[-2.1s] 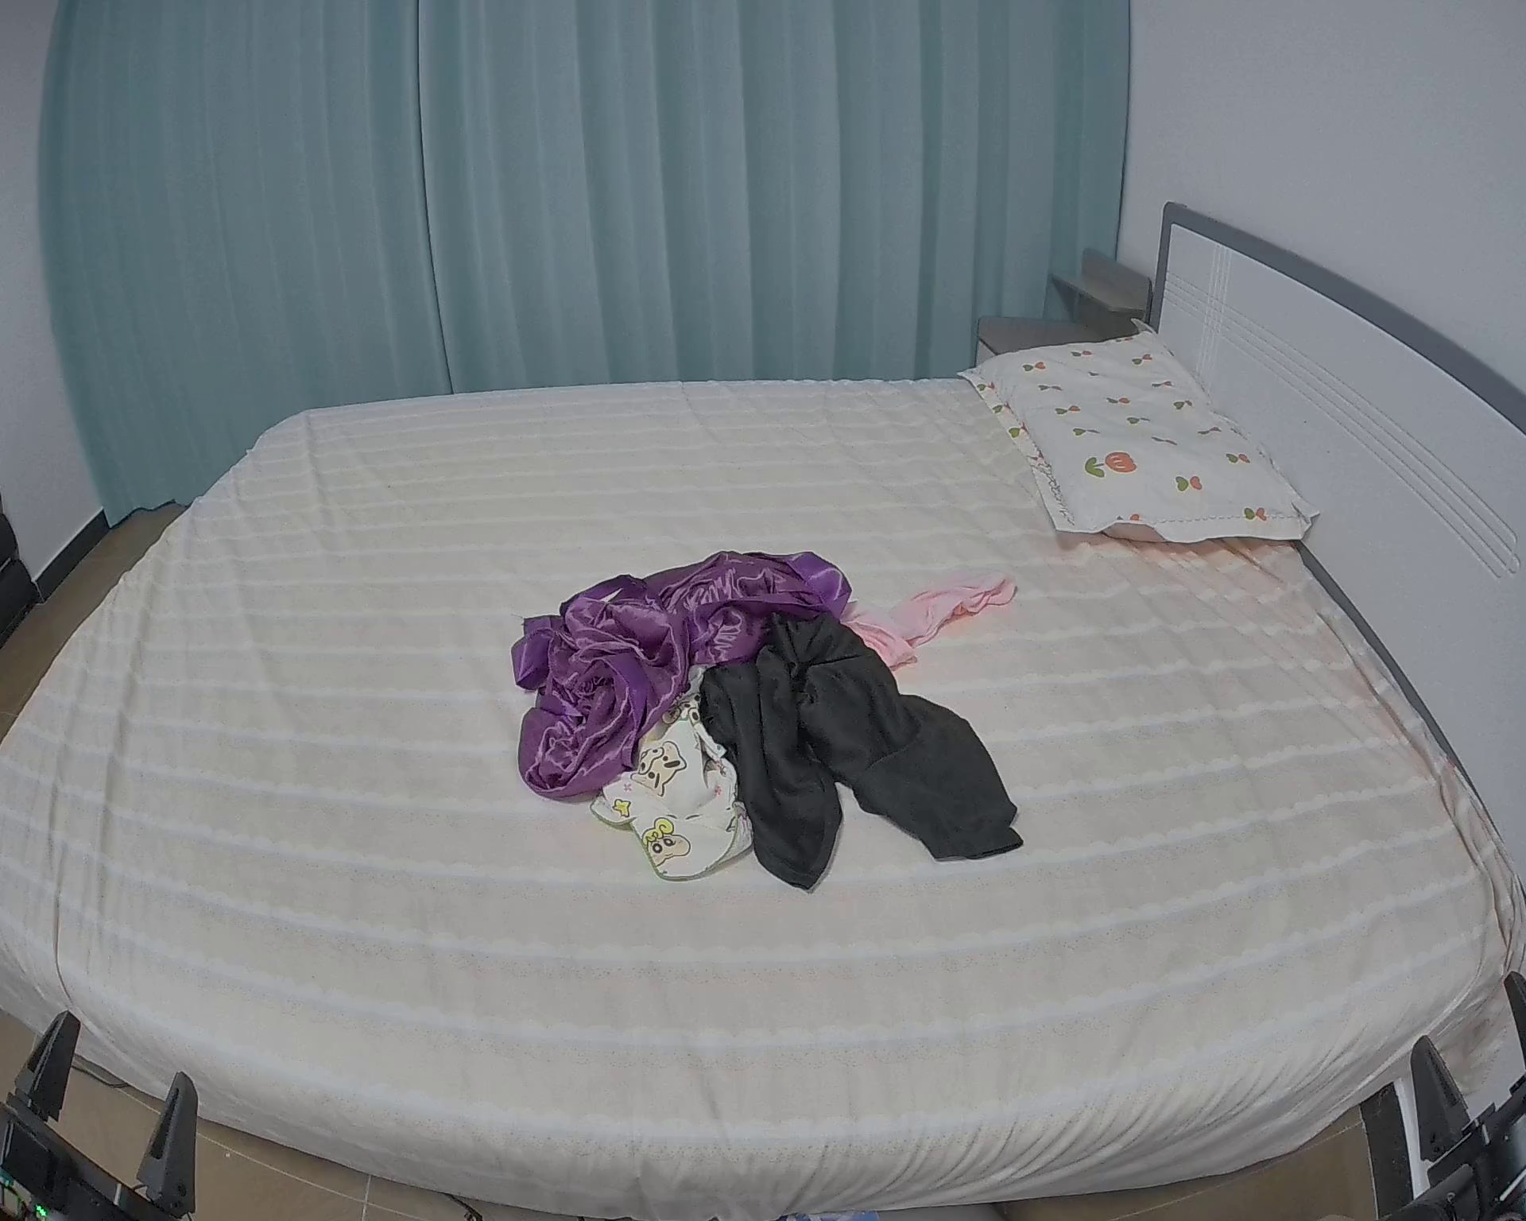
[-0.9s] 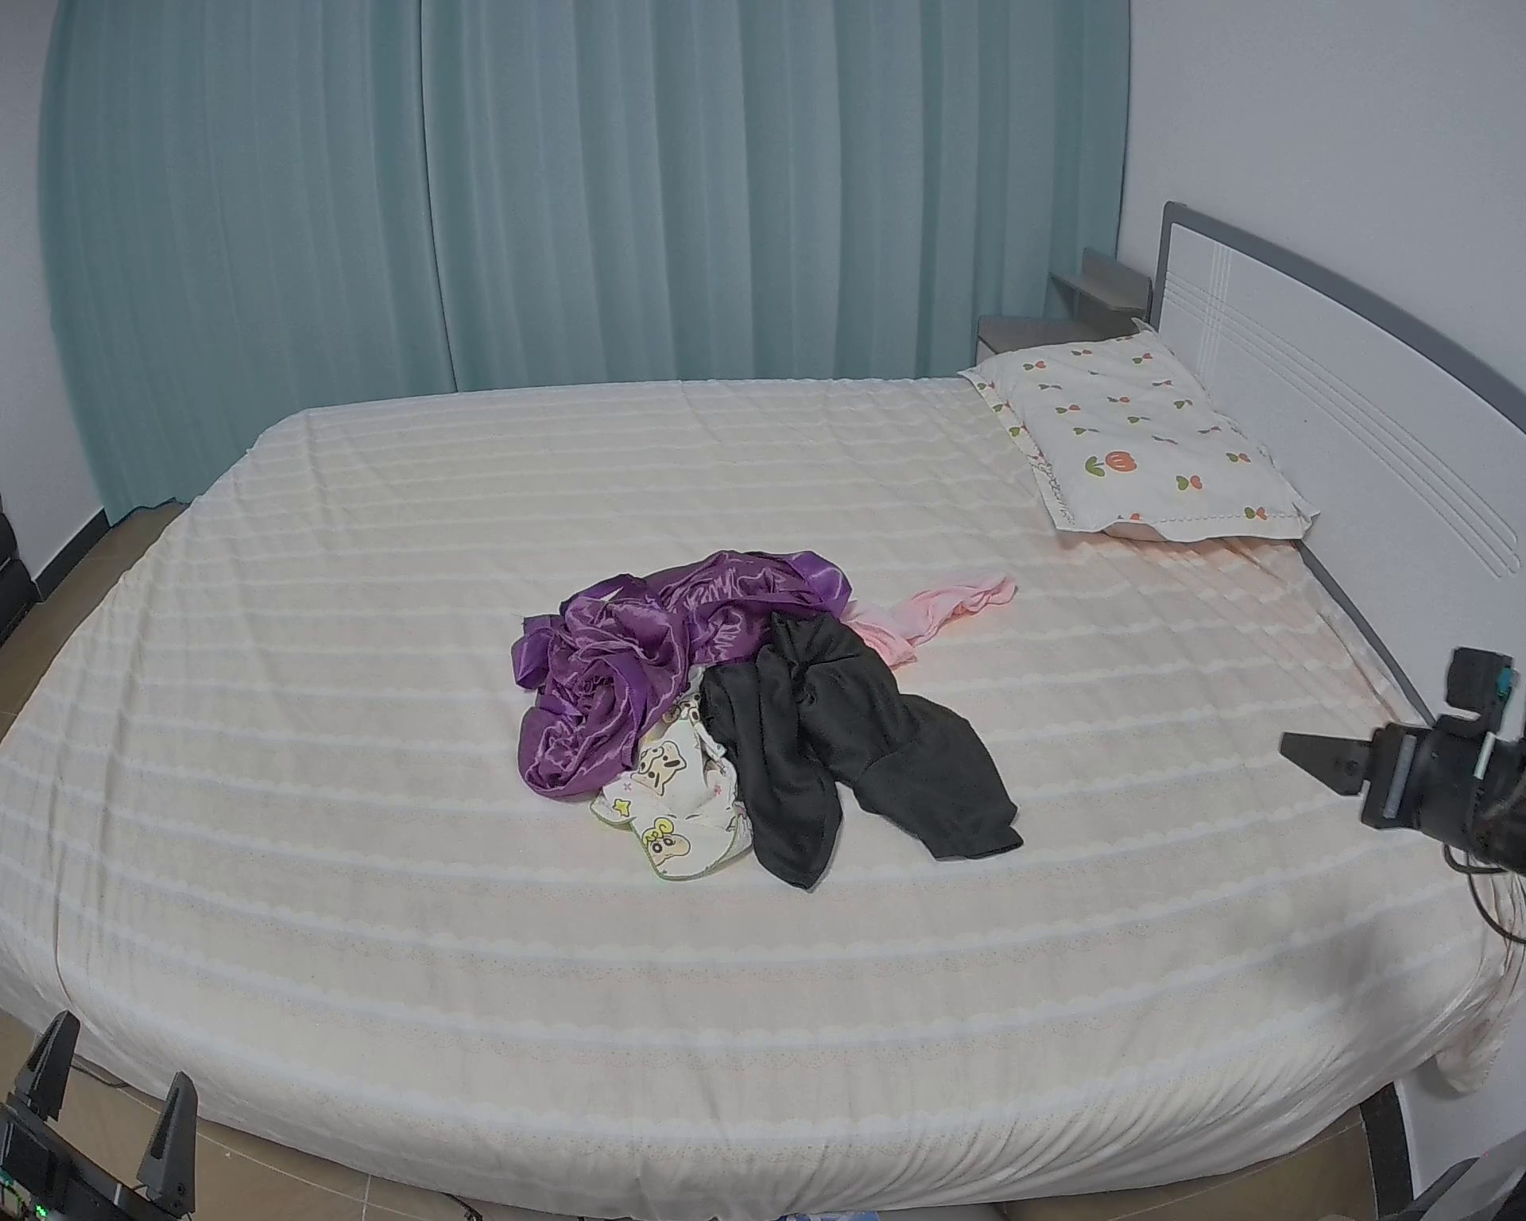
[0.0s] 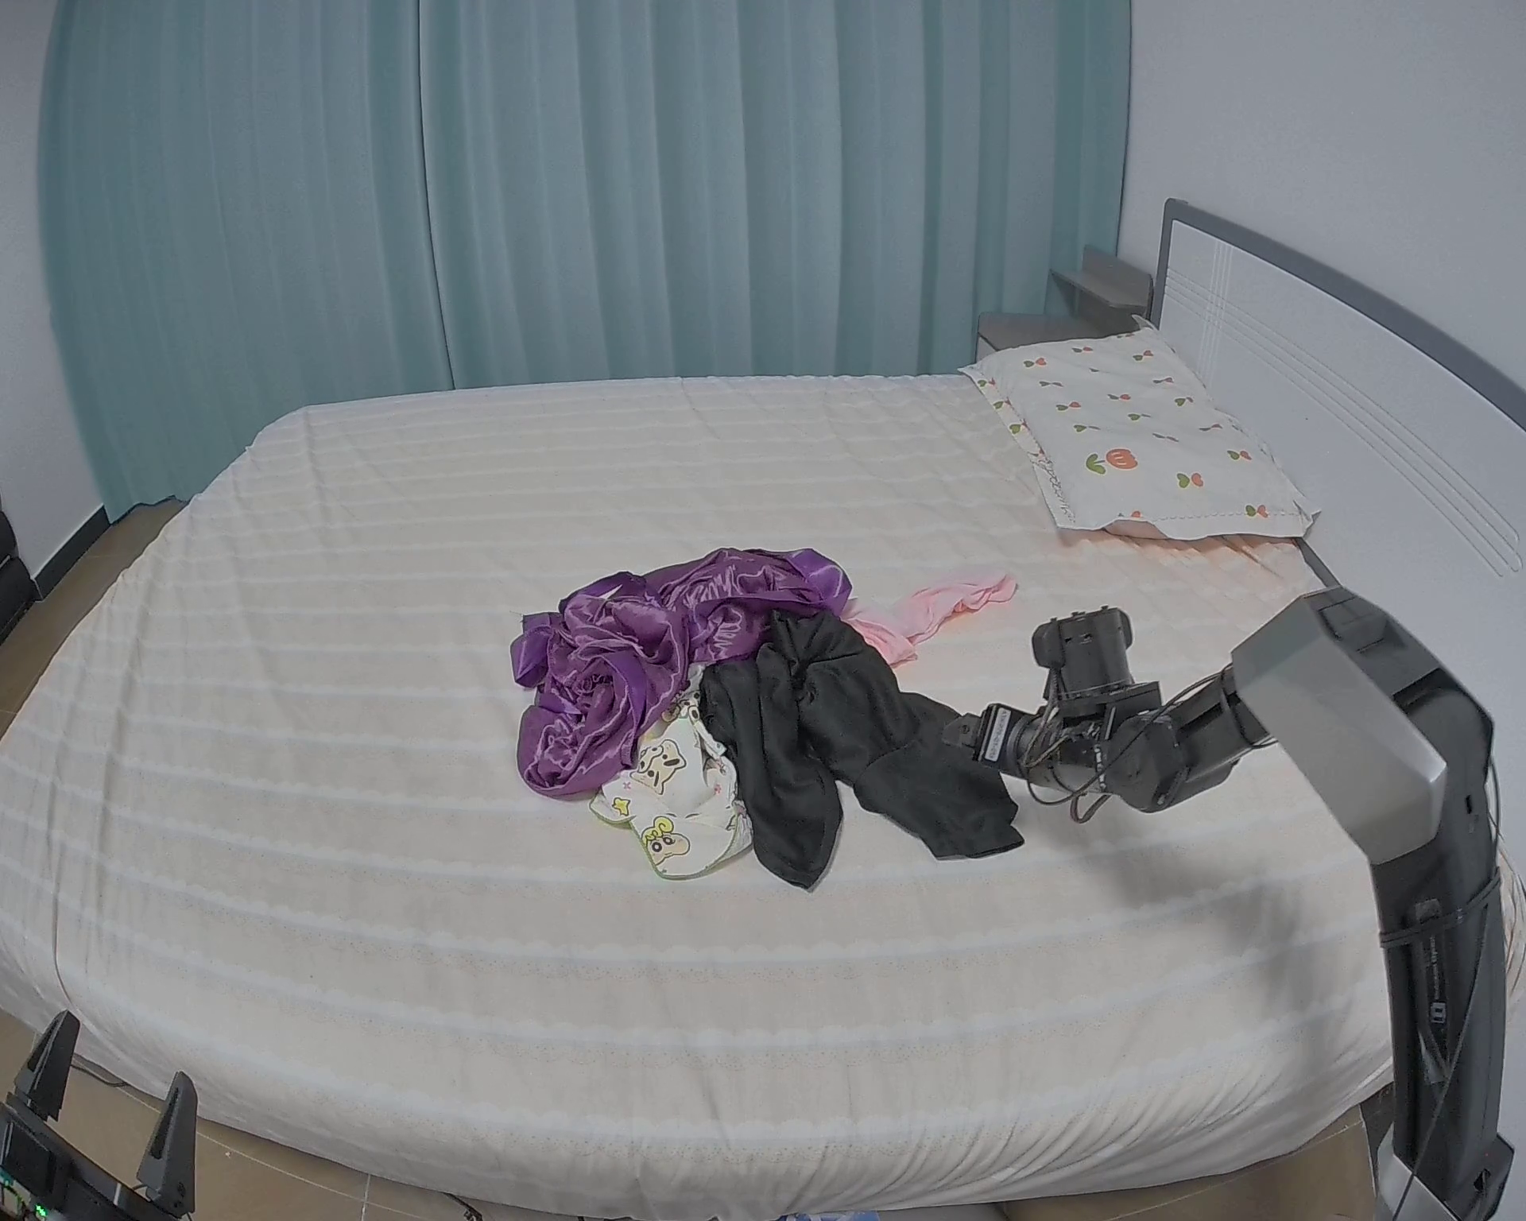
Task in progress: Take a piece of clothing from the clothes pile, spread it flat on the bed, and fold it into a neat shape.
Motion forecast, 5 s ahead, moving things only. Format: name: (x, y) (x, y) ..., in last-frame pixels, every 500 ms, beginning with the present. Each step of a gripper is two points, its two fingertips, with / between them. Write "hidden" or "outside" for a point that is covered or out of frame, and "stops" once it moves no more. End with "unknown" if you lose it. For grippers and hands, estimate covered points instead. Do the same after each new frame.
robot's left gripper: (73, 1016)/(183, 1077) (73, 1016)/(183, 1076) (74, 1017)/(183, 1077) (64, 1007)/(171, 1068) (76, 896)/(188, 989) (283, 826)/(399, 873) (570, 820)/(690, 801) (748, 859)/(848, 818) (772, 856)/(865, 811) (780, 860)/(822, 839) (773, 848)/(778, 845)
robot's right gripper: (946, 738)/(1032, 767) (922, 787)/(991, 808) (977, 803)/(984, 805) (1001, 808)/(1007, 810) (1013, 790)/(1019, 794) (1007, 783)/(1013, 786) (1004, 779)/(1009, 782) (1003, 775)/(1009, 778) (1005, 774)/(1011, 778) (1005, 770)/(1011, 774) (1006, 760)/(1012, 763)

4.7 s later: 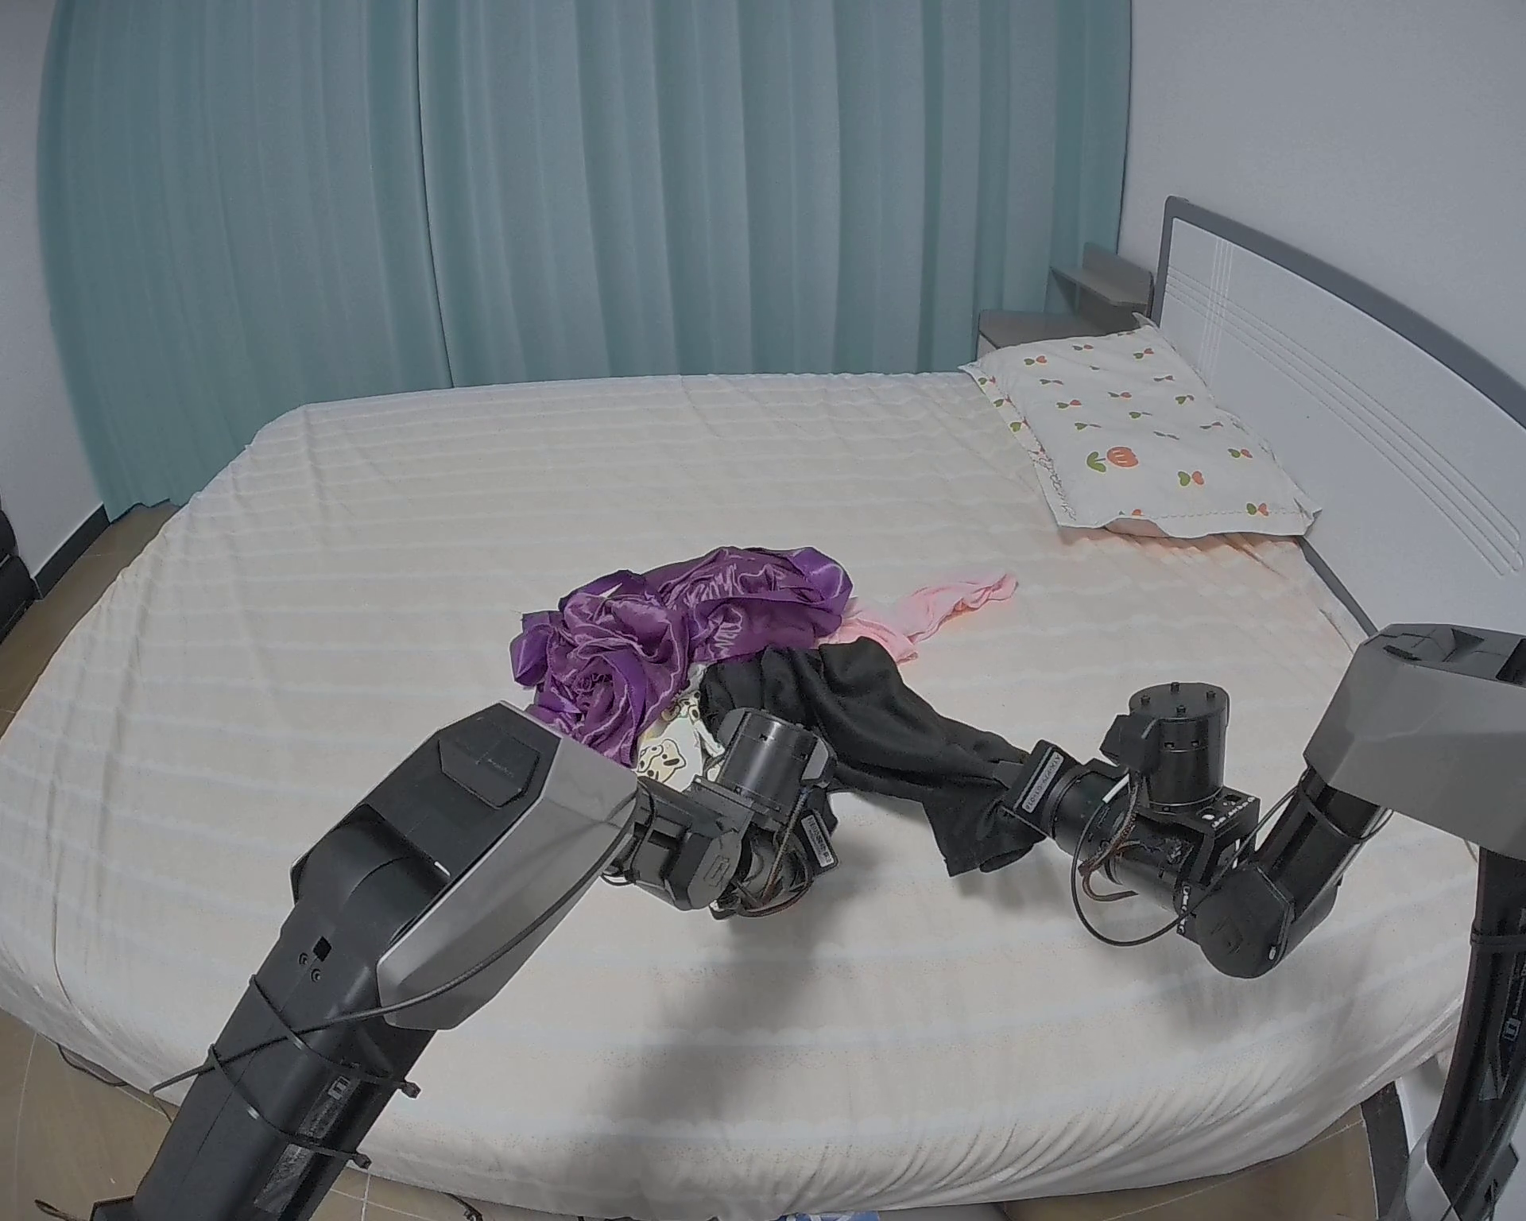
black T-shirt: (858, 749) (863, 746) (867, 773) (858, 811) (852, 828) (848, 843) (855, 848) (862, 851) (873, 856) stops
robot's left gripper: (791, 868)/(796, 866) (756, 835)/(762, 832) (705, 599)/(710, 592) (675, 716)/(680, 709) (662, 781)/(667, 774) (649, 782)/(653, 775) (640, 787)/(644, 780) (638, 783)/(641, 776) stops
robot's right gripper: (1004, 762)/(1009, 766) (1009, 732)/(1015, 736) (1050, 474)/(1054, 480) (977, 645)/(981, 650) (984, 731)/(987, 736) (987, 731)/(991, 736) (986, 729)/(990, 734) (981, 725)/(984, 730) (963, 726)/(967, 731) (934, 722)/(939, 727) (926, 724)/(931, 729)

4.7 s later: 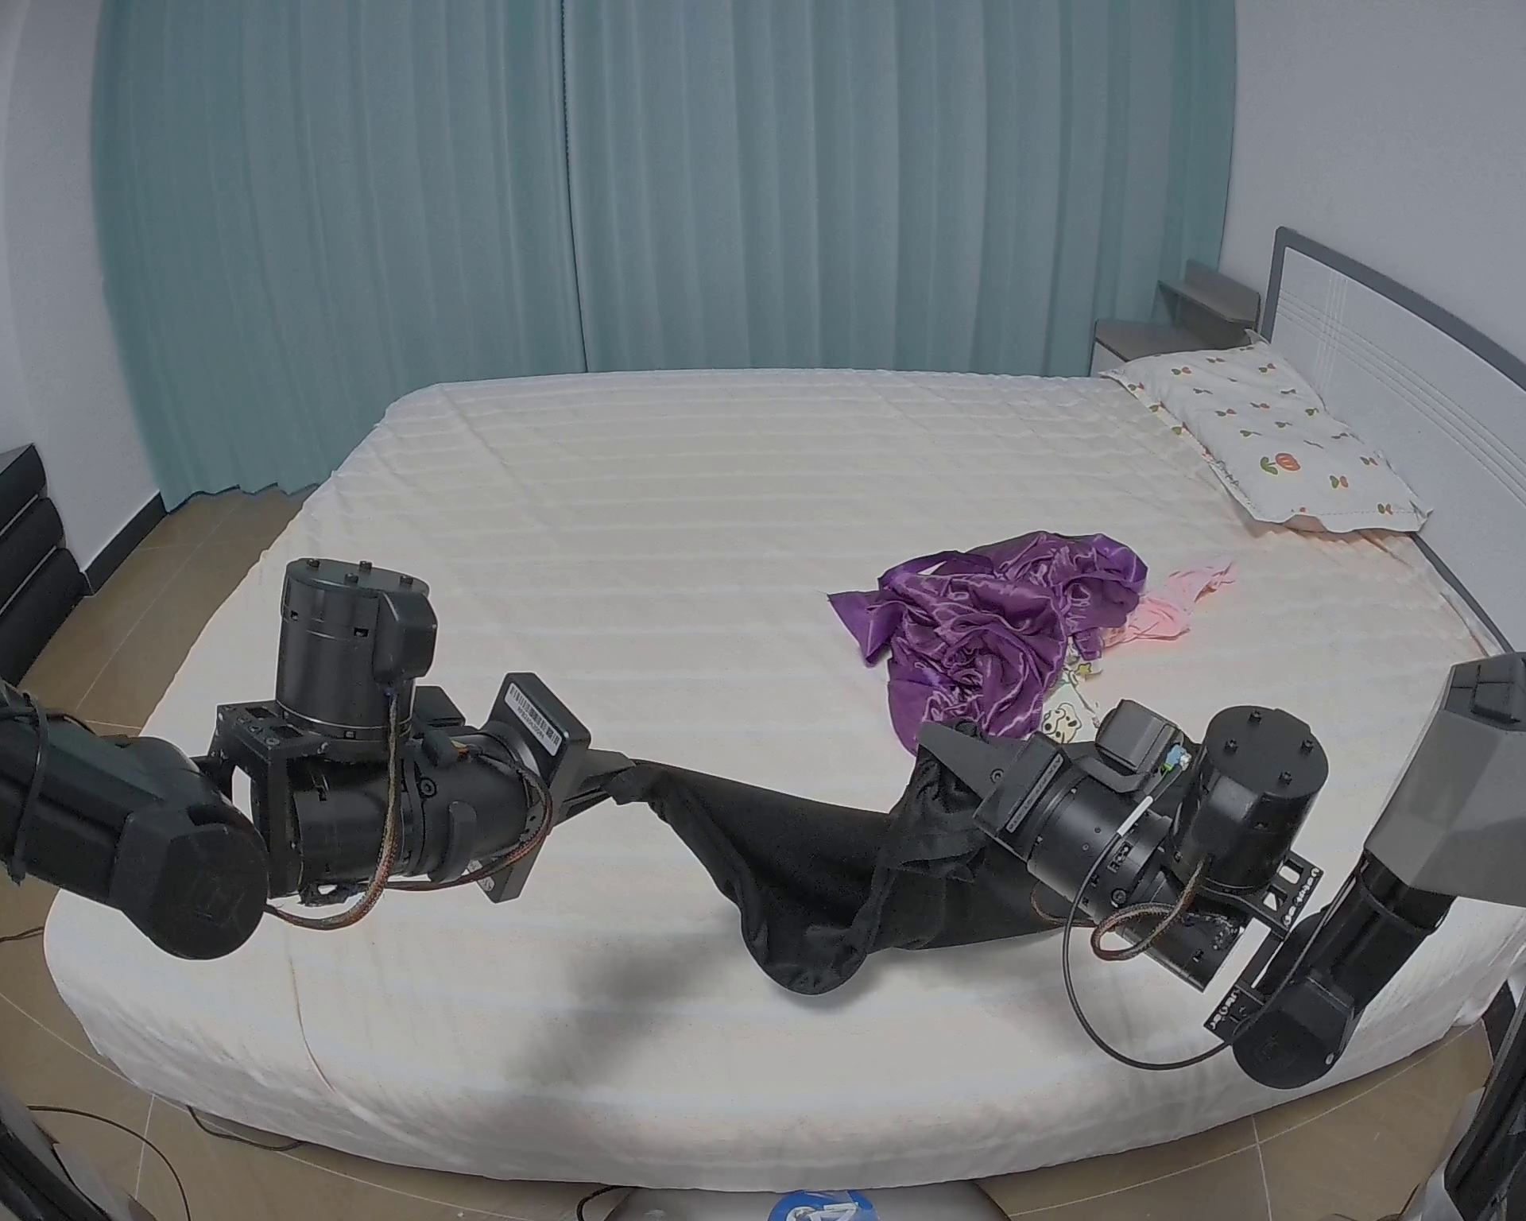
black T-shirt: (875, 863) (878, 867) (881, 871) (886, 879) (913, 864) (951, 781) (914, 776) (877, 770) (860, 852) (849, 890) (847, 894)
robot's left gripper: (628, 774)/(632, 767) (629, 775)/(633, 768) (632, 786)/(636, 779) (641, 837)/(646, 830) (583, 759)/(587, 750) (474, 477)/(476, 465) (501, 455)/(503, 445) (583, 551)/(586, 543) (602, 628)/(613, 591) (587, 699)/(616, 593) (566, 757)/(606, 650)
robot's right gripper: (929, 723)/(934, 727) (923, 723)/(927, 727) (941, 710)/(946, 714) (990, 746)/(994, 750) (1163, 650)/(1163, 656) (1415, 149)/(1413, 161) (1202, 193)/(1204, 202) (1095, 366)/(1099, 372) (1041, 517)/(1047, 525) (1005, 648)/(1072, 701) (1034, 624)/(1100, 677)

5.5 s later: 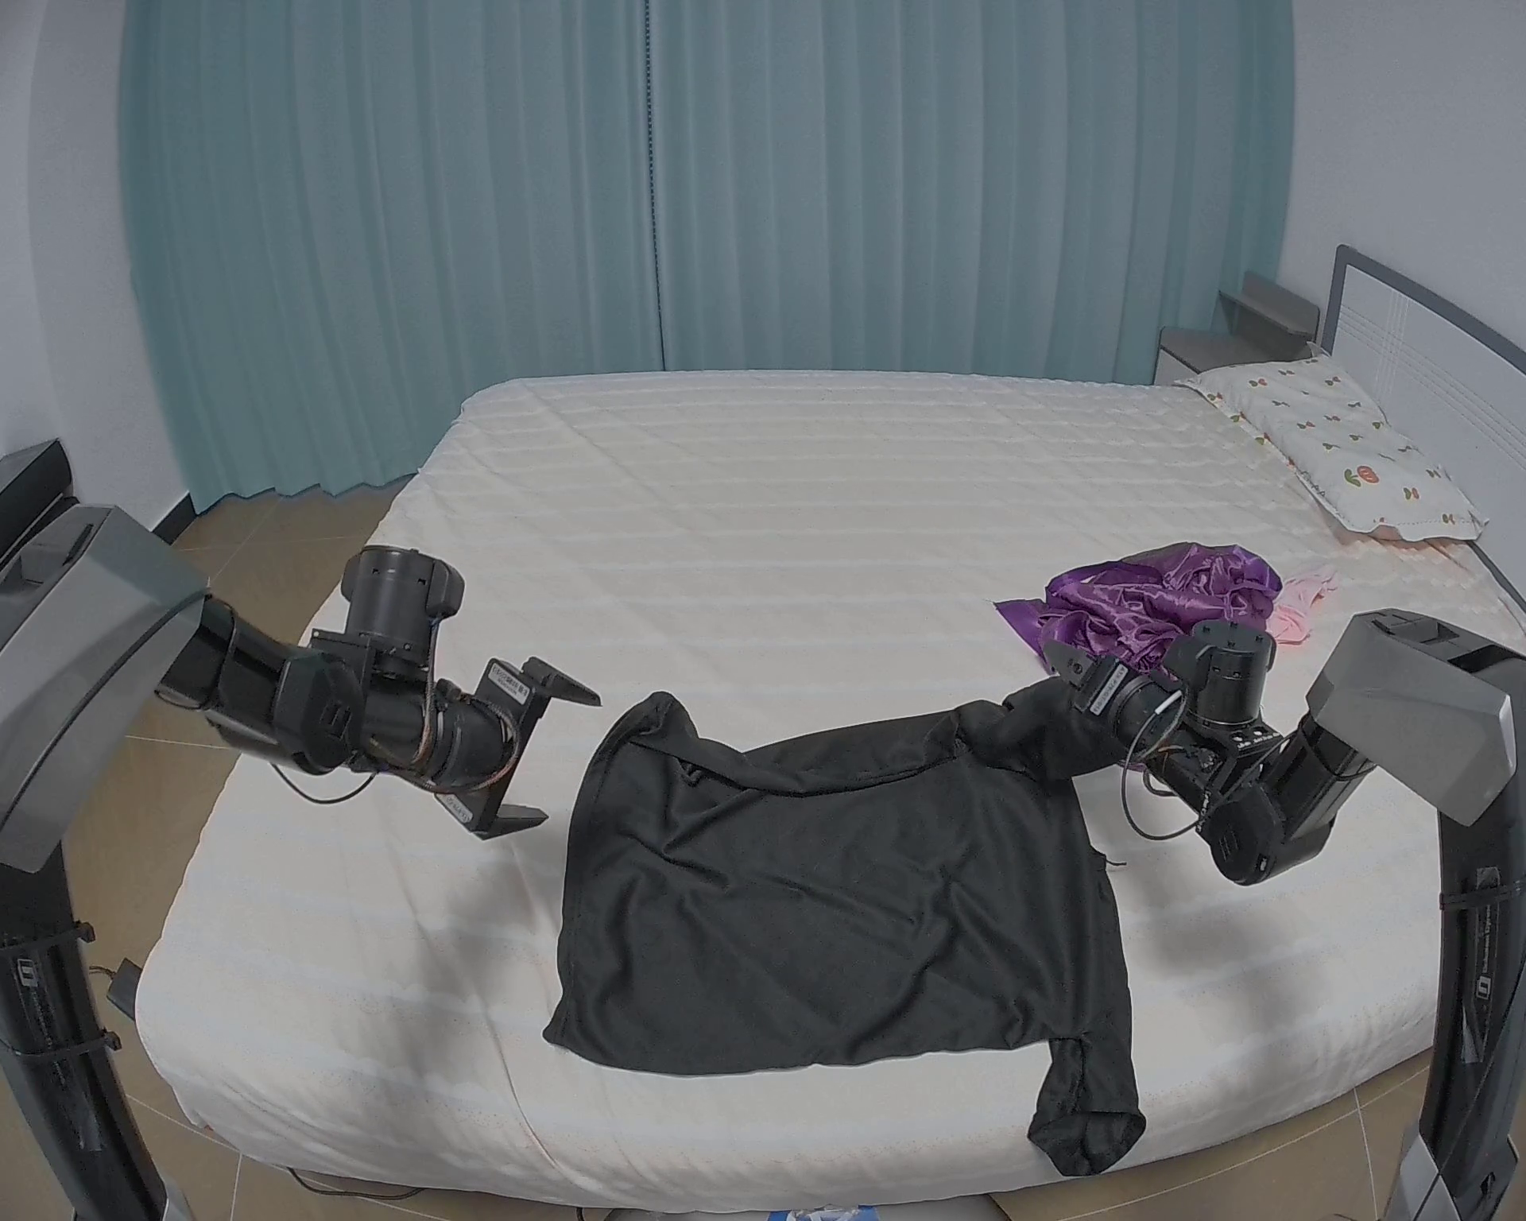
black T-shirt: (849, 894) (851, 898) (851, 899) (851, 899) (851, 899) (849, 898) (837, 895) (830, 896) (826, 898) (835, 922) (840, 944)
robot's left gripper: (544, 822)/(595, 713) (529, 919)/(589, 816) (530, 1003)/(613, 926) (523, 1009)/(615, 947) (552, 1017)/(622, 978) (548, 1017)/(554, 1014) (461, 966)/(466, 962) (434, 955)/(439, 952) (435, 970)/(440, 967) (437, 1064)/(443, 1063) (443, 1094)/(449, 1093)
robot's right gripper: (1057, 648)/(1124, 693) (1098, 739)/(1164, 790) (1143, 758)/(1185, 836) (1142, 803)/(1185, 877) (1134, 815)/(1184, 878) (1115, 889)/(1182, 928) (1087, 908)/(1156, 940) (1055, 925)/(1126, 953) (1106, 955)/(1110, 957) (1179, 956)/(1183, 957) (1207, 972)/(1211, 972)

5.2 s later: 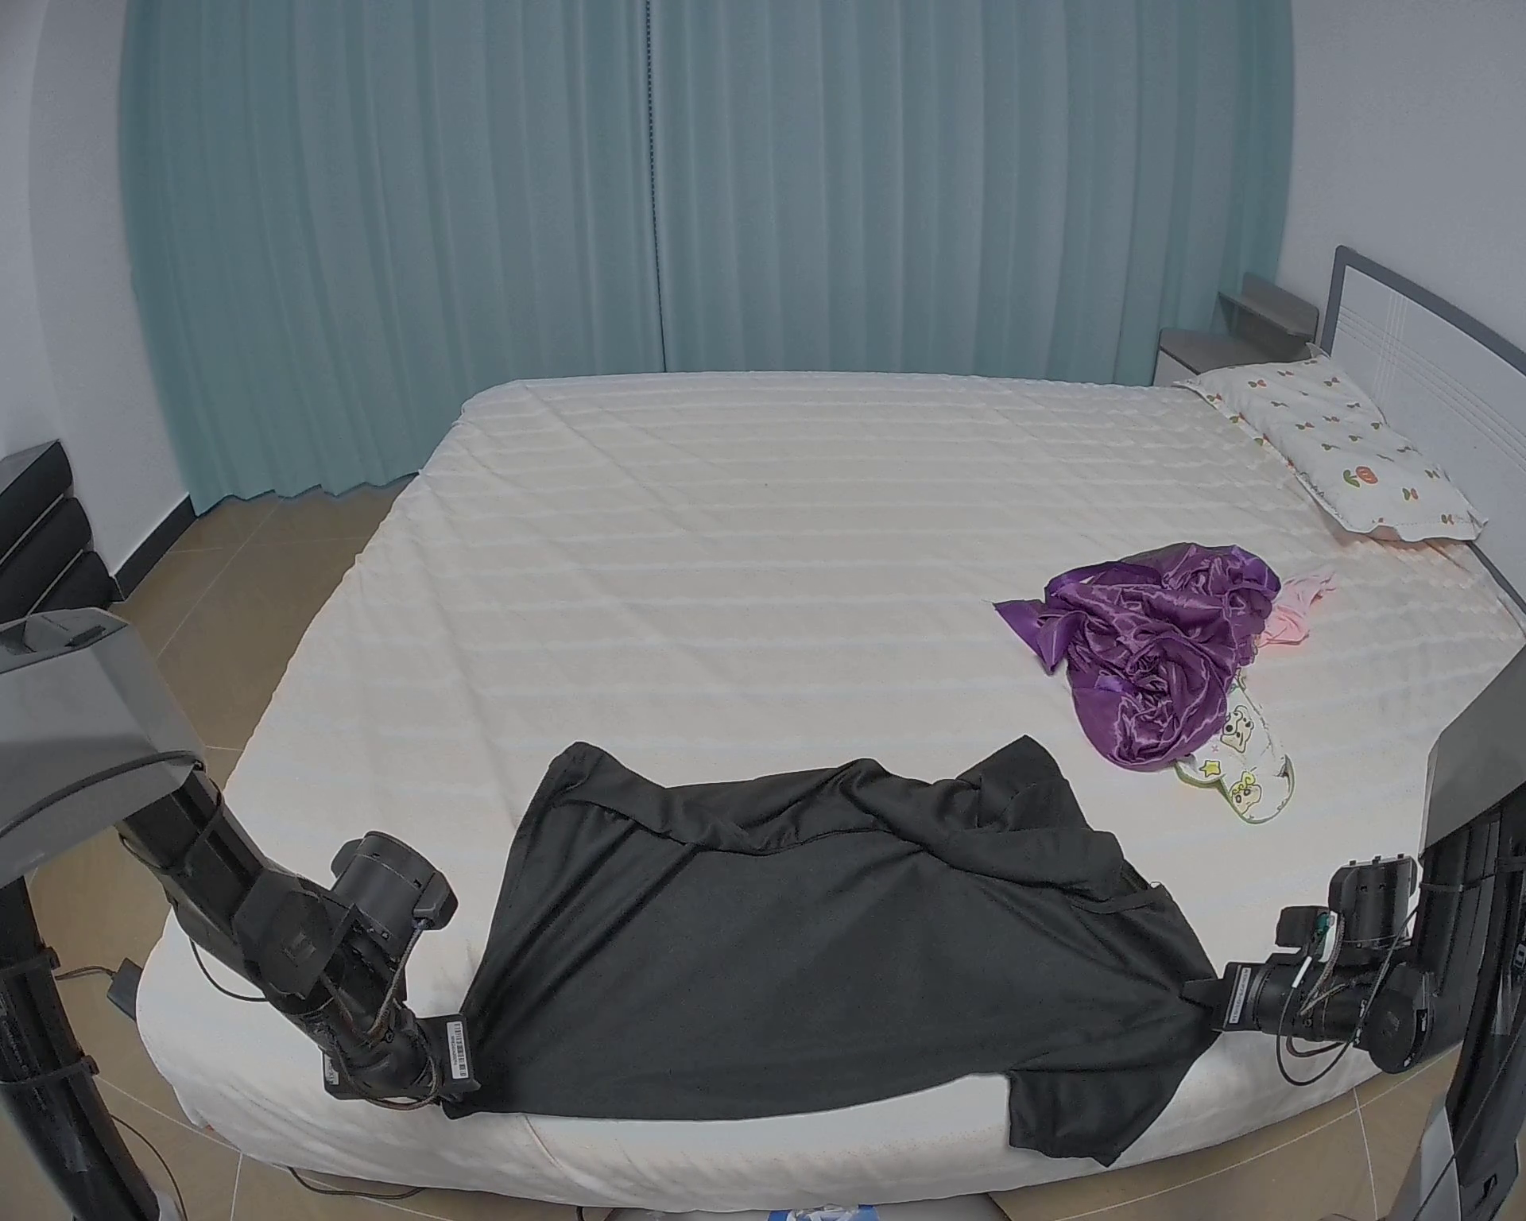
robot's left gripper: (433, 1098)/(465, 1096) (423, 1063)/(527, 1026) (455, 978)/(532, 894) (471, 963)/(540, 872) (473, 972)/(542, 882) stops
robot's right gripper: (1182, 982)/(1201, 983) (1156, 879)/(1219, 905) (1083, 763)/(1150, 815) (993, 704)/(1063, 764) (968, 746)/(1040, 798) (1019, 737)/(1023, 741) (1019, 606)/(1023, 610) (983, 614)/(1046, 660) (991, 691)/(1054, 752) (995, 731)/(1053, 800) (1030, 753)/(1033, 757)

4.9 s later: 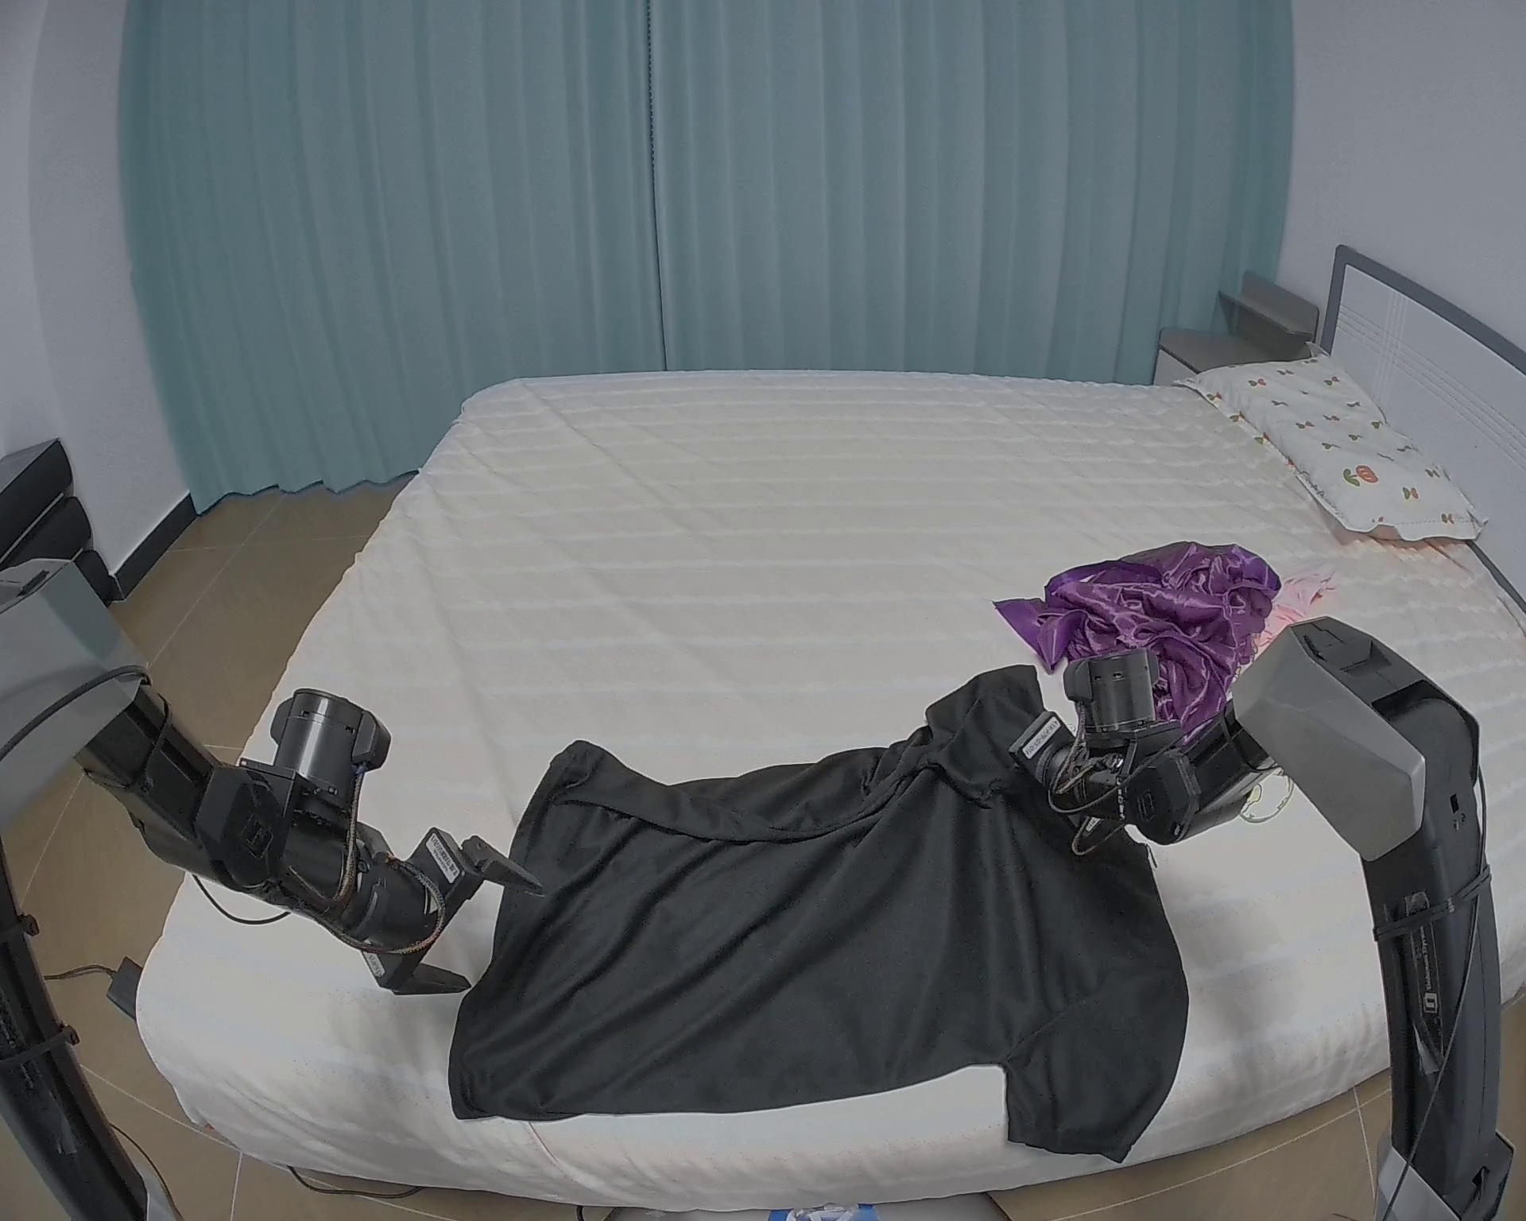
black T-shirt: (842, 930) (844, 928) (844, 921) (842, 924) (842, 925) (842, 925) (842, 925) (842, 925) (835, 916) (808, 897) (808, 897)
robot's left gripper: (470, 980)/(540, 890) (470, 980)/(540, 891) (470, 982)/(540, 893) (471, 982)/(541, 892) (475, 907)/(537, 810) (516, 782)/(574, 689) (532, 767)/(601, 701) (551, 779)/(586, 751) (510, 752)/(514, 748) (426, 719)/(429, 715) (421, 723)/(424, 718)
robot's right gripper: (1028, 758)/(1031, 763) (1031, 657)/(1034, 662) (960, 522)/(1011, 588) (957, 601)/(1017, 659) (1021, 718)/(1088, 776) (1089, 760)/(1154, 819) (1087, 761)/(1150, 818) (1077, 764)/(1140, 819) (1053, 721)/(1117, 776) (1017, 700)/(1086, 741) (1006, 709)/(1055, 735)

